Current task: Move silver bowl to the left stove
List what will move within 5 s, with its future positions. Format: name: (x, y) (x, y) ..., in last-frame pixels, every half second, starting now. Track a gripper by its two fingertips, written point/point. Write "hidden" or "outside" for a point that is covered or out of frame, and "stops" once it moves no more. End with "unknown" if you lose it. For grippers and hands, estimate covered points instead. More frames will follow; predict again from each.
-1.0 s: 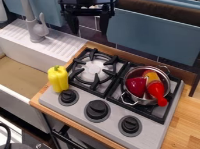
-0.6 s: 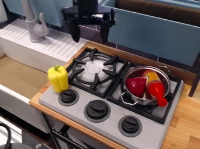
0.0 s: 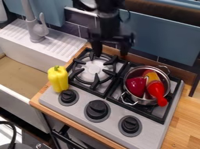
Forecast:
silver pot with toy food: (147, 86) (147, 86) (147, 86) (147, 86) (144, 84) (137, 80) (131, 75) (113, 65) (102, 60) (96, 59) (93, 61)
black robot gripper: (98, 57)/(124, 56) (112, 67)/(137, 69) (116, 74)/(141, 78) (118, 74)/(139, 78) (120, 74)/(132, 76) (115, 73)/(123, 74) (111, 72)/(114, 72) (93, 63)/(96, 64) (83, 59)/(87, 60) (76, 60)/(81, 61) (68, 61)/(78, 62)

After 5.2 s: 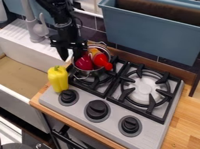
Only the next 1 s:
black robot gripper: (64, 61)/(77, 62) (64, 49)/(87, 51) (82, 41)/(106, 44)

